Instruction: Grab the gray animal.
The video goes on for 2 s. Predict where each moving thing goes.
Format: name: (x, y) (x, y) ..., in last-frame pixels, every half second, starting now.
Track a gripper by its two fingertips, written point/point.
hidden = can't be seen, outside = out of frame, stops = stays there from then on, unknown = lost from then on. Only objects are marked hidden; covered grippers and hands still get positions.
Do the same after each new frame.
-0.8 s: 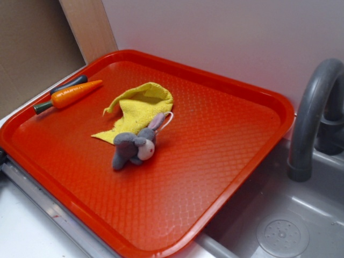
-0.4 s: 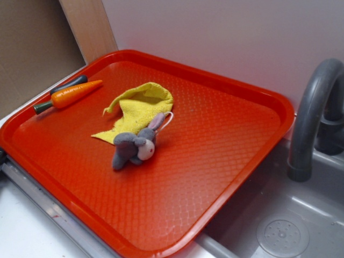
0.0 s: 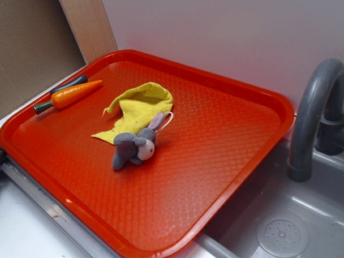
robot's right gripper: outside (21, 14)/(28, 29) (84, 52)/(93, 76) (121, 105)/(127, 131) (128, 141)/(132, 167)

